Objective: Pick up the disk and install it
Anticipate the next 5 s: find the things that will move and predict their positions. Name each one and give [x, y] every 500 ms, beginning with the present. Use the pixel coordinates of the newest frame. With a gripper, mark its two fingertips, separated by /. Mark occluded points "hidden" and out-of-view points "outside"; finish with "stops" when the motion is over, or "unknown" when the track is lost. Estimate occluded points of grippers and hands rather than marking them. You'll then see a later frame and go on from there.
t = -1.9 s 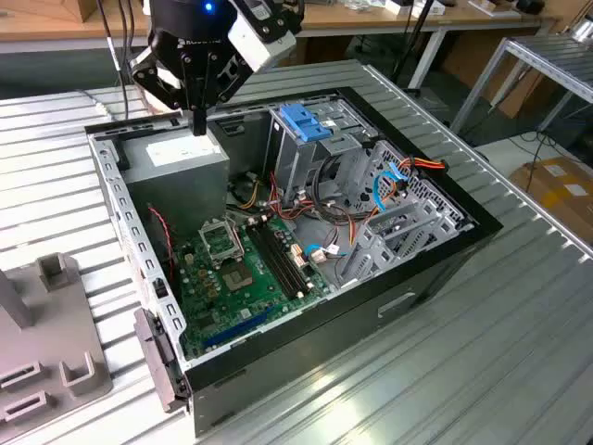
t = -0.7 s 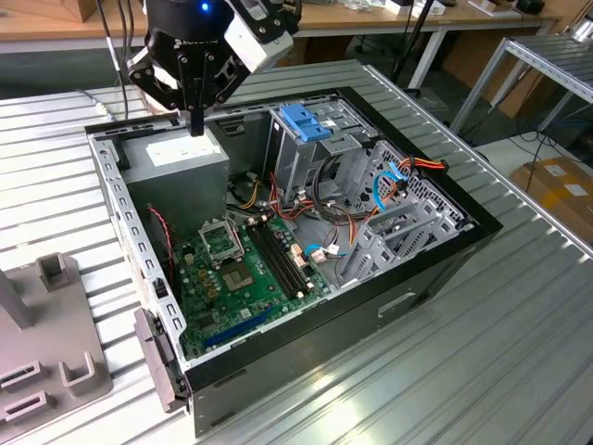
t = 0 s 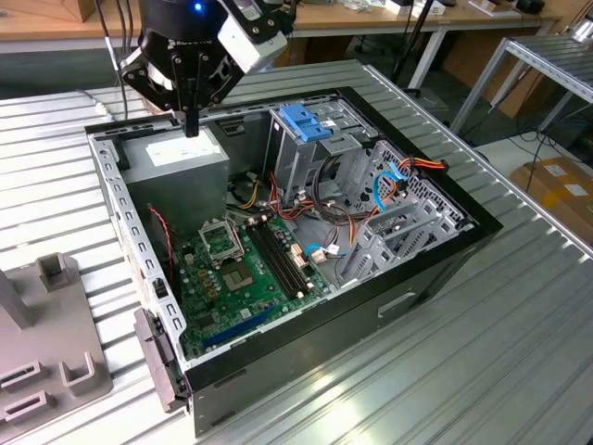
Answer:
gripper: [193, 135]/[193, 135] [192, 136]/[192, 136] [192, 136]/[192, 136] [192, 136]/[191, 136] [187, 137]/[186, 137] [184, 137]/[183, 138] [183, 138]/[182, 138] stops

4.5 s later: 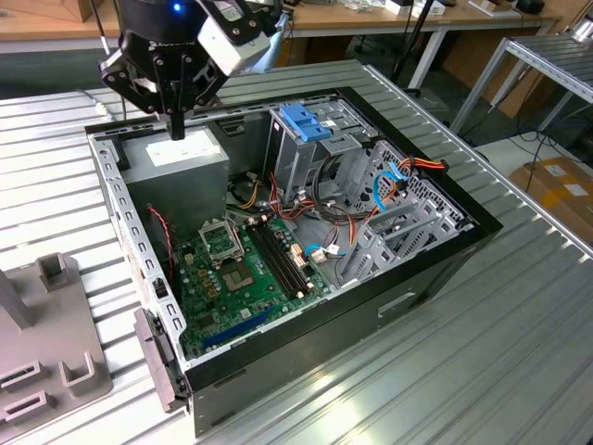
gripper: [179, 138]/[179, 139] [178, 139]/[178, 139] [178, 139]/[177, 139] [174, 139]/[174, 140] [171, 140]/[171, 140] [169, 141]/[168, 141] [165, 141]/[165, 141] stops

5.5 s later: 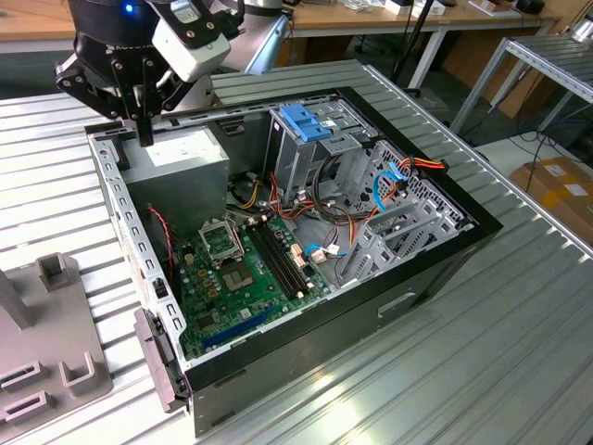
gripper: [148, 145]/[148, 145] [140, 147]/[139, 147] [133, 148]/[133, 148] [128, 150]/[127, 150] [127, 150]/[127, 150] [123, 150]/[123, 151] [118, 152]/[117, 152] [108, 154]/[108, 154] [98, 156]/[97, 156] [86, 159]/[85, 159] [77, 161]/[76, 161]

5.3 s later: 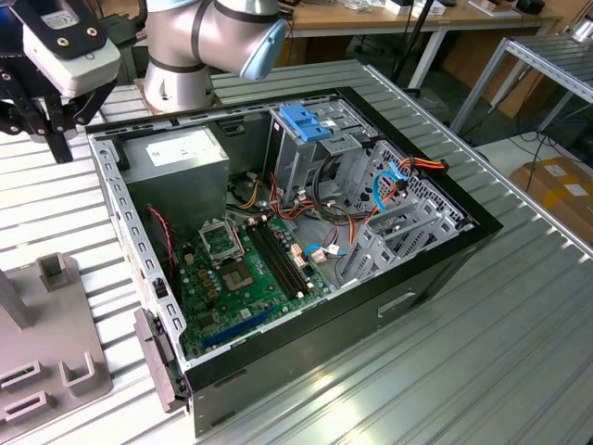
gripper: [68, 163]/[68, 163] [56, 165]/[55, 166] [54, 166]/[53, 166] [49, 167]/[49, 167] [45, 168]/[44, 169] [43, 169]/[42, 169] [41, 169]/[40, 170] [36, 171]/[36, 171] [30, 172]/[30, 172] [19, 175]/[18, 175] [15, 176]/[14, 176]

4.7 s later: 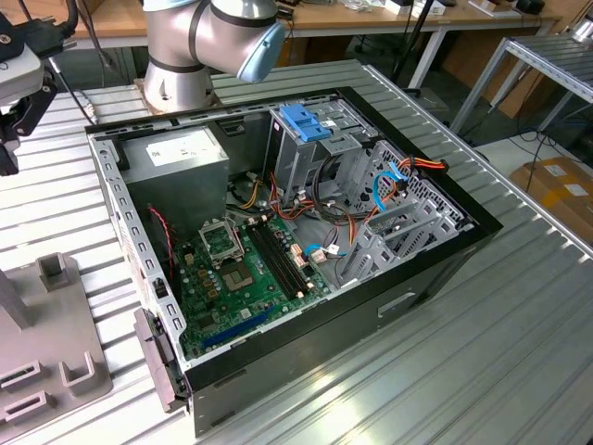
gripper: [15, 176]/[15, 176] [14, 176]/[13, 176] [1, 179]/outside outside outside outside outside outside outside outside outside

